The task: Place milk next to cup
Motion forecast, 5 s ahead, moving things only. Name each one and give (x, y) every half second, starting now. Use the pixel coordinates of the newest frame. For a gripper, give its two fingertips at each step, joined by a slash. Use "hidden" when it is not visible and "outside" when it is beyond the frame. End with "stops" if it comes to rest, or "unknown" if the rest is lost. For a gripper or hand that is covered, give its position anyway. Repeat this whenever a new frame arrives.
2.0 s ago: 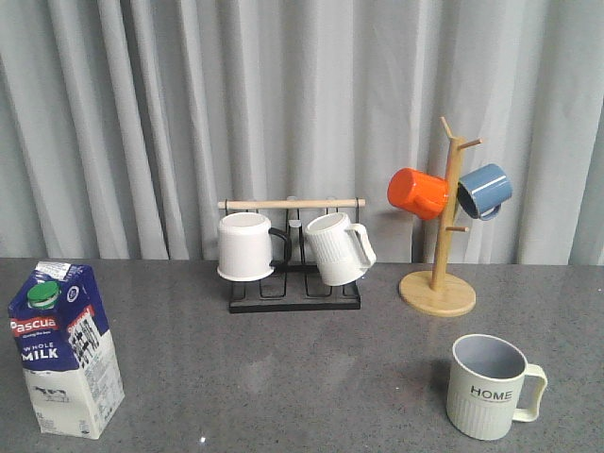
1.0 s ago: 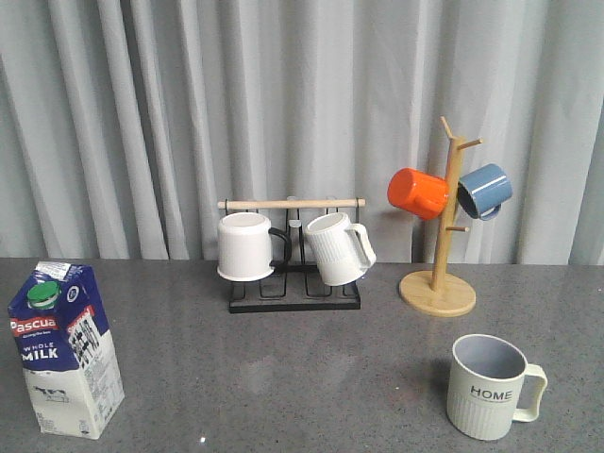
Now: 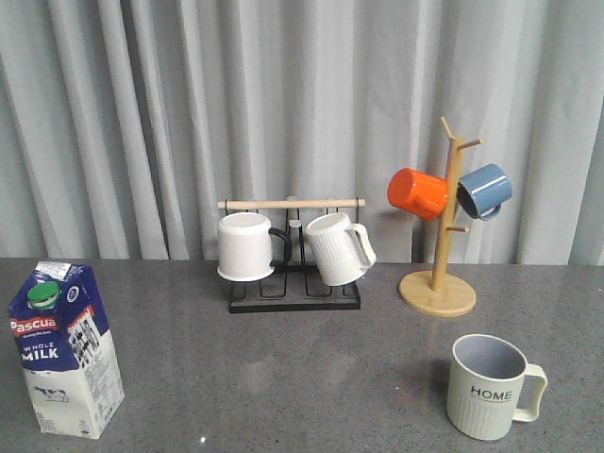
white HOME mug: (493, 387) (493, 387) (493, 387) (493, 387) (491, 386) (488, 384) (486, 383) (471, 379) (378, 373) (343, 395) (339, 407)
robot's right gripper: outside outside outside (570, 418)/outside (543, 417)/(582, 417) (538, 412)/(576, 411) (517, 386)/(539, 383) (526, 374)/(528, 374) (412, 362)/(414, 361) (374, 385)/(377, 384) (372, 407)/(390, 399)

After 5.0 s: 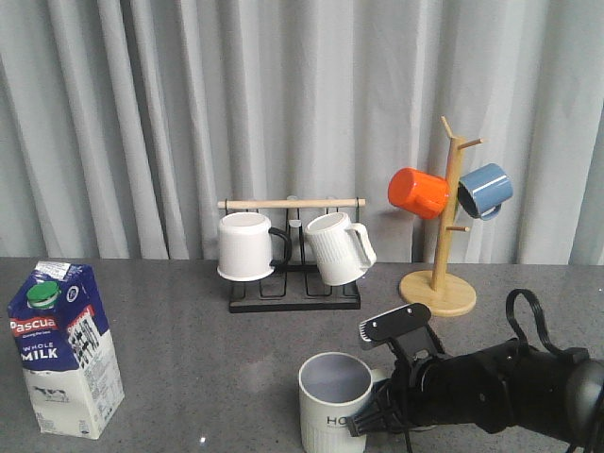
robot's left gripper: outside outside outside outside outside outside (2, 235)/(55, 233) (7, 262)/(59, 262) (20, 288)/(69, 288) (38, 321)/(84, 321) (47, 323)/(78, 323)
robot's right gripper: (372, 407)/(389, 399) (376, 414)/(399, 403) (402, 404)/(421, 395) outside outside stops

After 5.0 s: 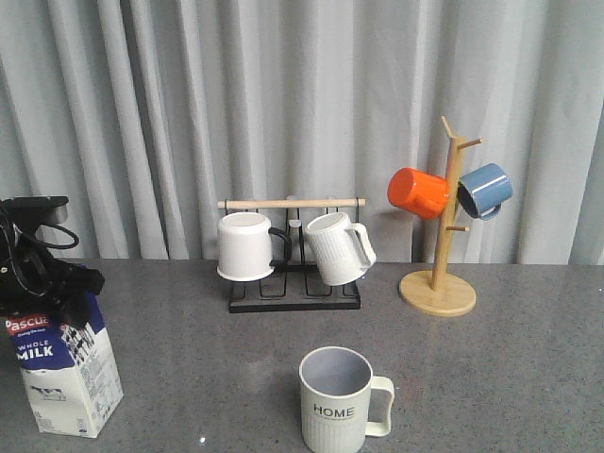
blue and white milk carton: (64, 350) (137, 244) (222, 203) (235, 256) (249, 304) (259, 322) (261, 325) (263, 325) (270, 328) stops
robot's left gripper: (47, 323)/(78, 323) (107, 241)/(133, 233) (209, 161)/(232, 152) (212, 235)/(239, 232) (232, 281)/(258, 280) (247, 298)/(273, 298) (247, 298)/(273, 298) (246, 298)/(275, 298) (244, 299)/(281, 297) (239, 274)/(278, 271) (214, 192)/(253, 187)

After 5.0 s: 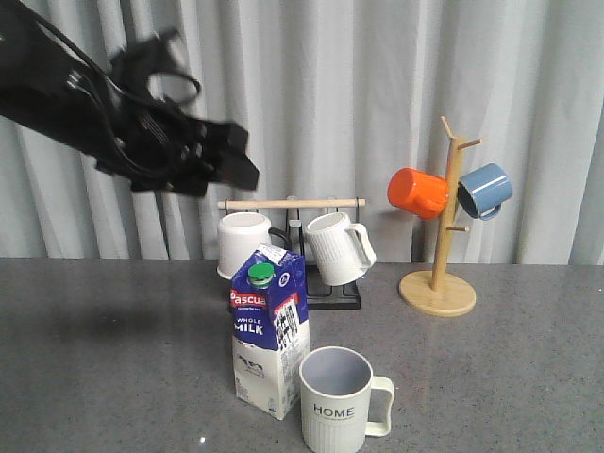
robot's left gripper: (213, 190)/(252, 185) (138, 48)/(139, 48) outside outside outside outside outside outside outside stops

